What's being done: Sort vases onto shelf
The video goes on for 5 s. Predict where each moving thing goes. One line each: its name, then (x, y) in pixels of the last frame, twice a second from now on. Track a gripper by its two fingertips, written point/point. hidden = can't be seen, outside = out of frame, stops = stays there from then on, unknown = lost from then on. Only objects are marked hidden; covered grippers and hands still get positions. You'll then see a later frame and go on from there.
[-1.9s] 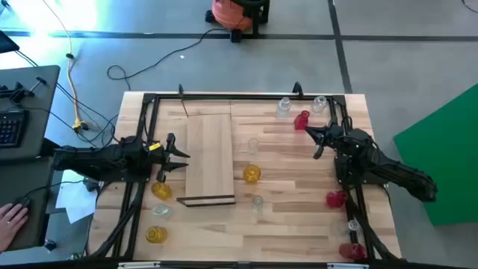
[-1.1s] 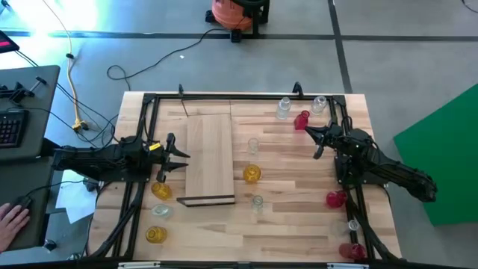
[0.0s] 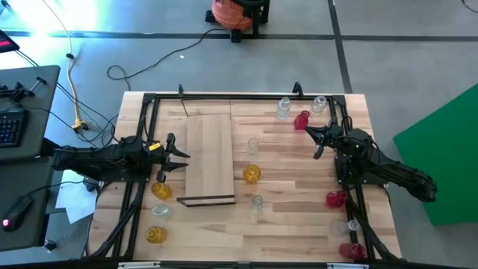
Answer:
robot's left gripper: (190, 159)/(188, 165) (190, 159)/(188, 165) (190, 159)/(188, 165) (190, 155)/(189, 162) (190, 155)/(189, 162) (190, 155)/(189, 162) (190, 155)/(189, 162) (190, 154)/(189, 161) (190, 155)/(189, 161) (189, 148)/(188, 153) (187, 140)/(187, 146)
robot's right gripper: (304, 128)/(304, 128) (304, 128)/(304, 128) (304, 128)/(304, 128) (304, 128)/(304, 128) (304, 128)/(304, 128) (304, 128)/(304, 128) (332, 112)/(332, 112) (325, 84)/(325, 84) (270, 46)/(270, 46) (245, 41)/(245, 41) (242, 85)/(242, 85)

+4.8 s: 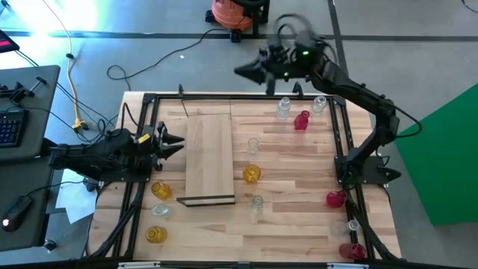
robot's left gripper: (185, 140)/(184, 146) (196, 136)/(196, 143) (210, 115)/(212, 122) (215, 105)/(218, 112) (210, 96)/(214, 102) (209, 95)/(213, 101) (209, 96)/(213, 101) (209, 96)/(213, 101) (209, 96)/(213, 101) (209, 96)/(213, 102) (210, 101)/(214, 107)
robot's right gripper: (235, 72)/(235, 72) (260, 95)/(260, 95) (289, 98)/(289, 98) (306, 96)/(306, 96) (314, 106)/(314, 106) (307, 105)/(307, 104) (301, 120)/(305, 114) (304, 122)/(308, 115) (301, 123)/(305, 117) (303, 123)/(305, 120) (302, 124)/(303, 124)

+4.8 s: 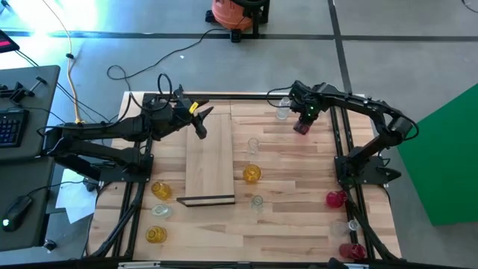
small red glass vase: (302, 121) (291, 116) (281, 111) (264, 112) (246, 116) (233, 119) (225, 122) (224, 125) stops
robot's left gripper: (210, 101)/(214, 107) (210, 101)/(214, 107) (209, 102)/(213, 108) (192, 106)/(196, 110) (172, 105)/(177, 109) (171, 106)/(176, 110) (172, 106)/(177, 110) (173, 107)/(178, 111) (179, 105)/(183, 109) (192, 123)/(196, 128) (192, 126)/(196, 131)
robot's right gripper: (304, 123)/(304, 122) (297, 126)/(297, 126) (284, 113)/(284, 113) (279, 110)/(279, 110) (243, 110)/(243, 110) (233, 119)/(233, 119) (230, 120)/(230, 120) (229, 122)/(229, 122) stops

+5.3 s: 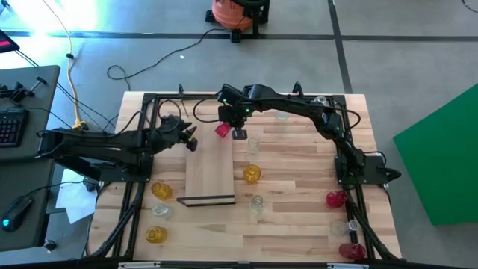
robot's left gripper: (193, 124)/(197, 127) (199, 129)/(202, 132) (211, 130)/(214, 132) (217, 130)/(220, 133) (216, 131)/(220, 133) (216, 131)/(219, 134) (215, 133)/(219, 136) (215, 133)/(218, 136) (211, 128)/(214, 132) stops

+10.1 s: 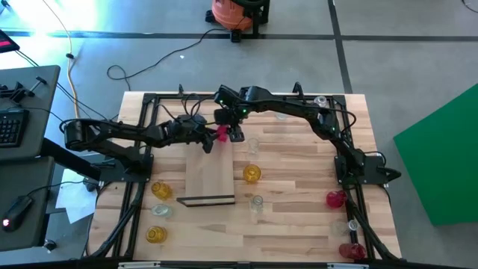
robot's left gripper: (217, 133)/(220, 136) (216, 132)/(219, 135) (216, 131)/(219, 134) (216, 131)/(219, 134) (218, 142)/(221, 145) (220, 142)/(221, 144) (222, 137)/(222, 137) (230, 137)/(230, 137) (227, 138)/(227, 138) (225, 132)/(225, 132) (226, 129)/(226, 129)
robot's right gripper: (224, 134)/(222, 125) (221, 134)/(220, 125) (222, 128)/(221, 119) (218, 114)/(218, 105) (220, 99)/(221, 93) (218, 94)/(218, 94) (214, 92)/(214, 92) stops

